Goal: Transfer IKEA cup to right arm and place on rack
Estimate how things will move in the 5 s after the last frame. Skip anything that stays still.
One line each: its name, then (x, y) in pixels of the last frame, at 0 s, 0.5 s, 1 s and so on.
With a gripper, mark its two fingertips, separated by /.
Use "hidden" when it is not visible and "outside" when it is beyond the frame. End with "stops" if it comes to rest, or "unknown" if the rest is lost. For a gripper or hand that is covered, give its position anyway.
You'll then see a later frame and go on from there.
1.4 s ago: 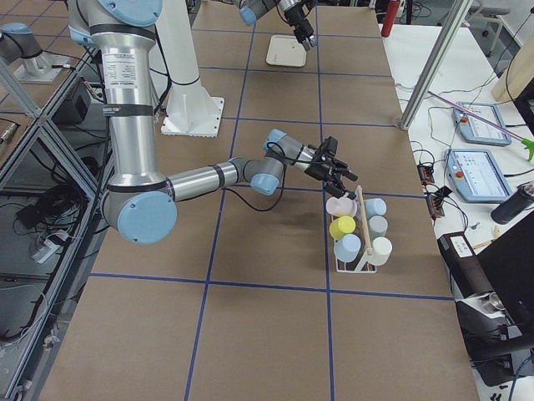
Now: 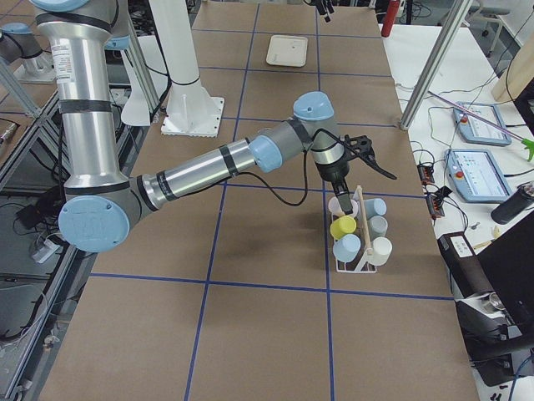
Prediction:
robot's left gripper: (332, 13)/(329, 21) outside/(337, 6) outside outside outside outside outside outside outside stops
robot's right gripper: (343, 190)/(351, 212) (321, 199)/(329, 224) (312, 209)/(323, 236) (304, 228)/(314, 255) (297, 233)/(304, 261) (296, 235)/(302, 263) (296, 236)/(302, 264) (295, 238)/(300, 266) (293, 240)/(299, 269) (294, 242)/(299, 271) (292, 248)/(296, 277)

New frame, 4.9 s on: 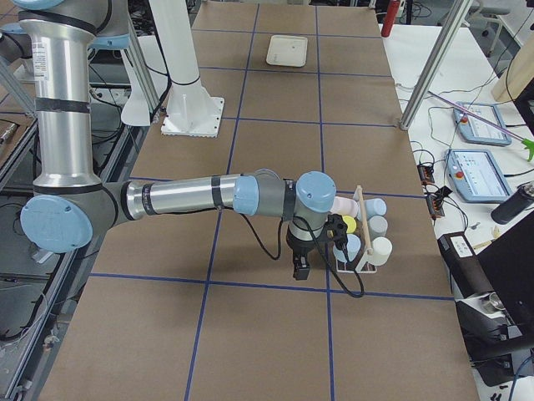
robot's right gripper: (293, 246)/(297, 274) (289, 255)/(293, 285) (292, 260)/(295, 290) (295, 257)/(298, 287) (296, 255)/(298, 286) (300, 254)/(299, 284) (303, 253)/(300, 283) stops

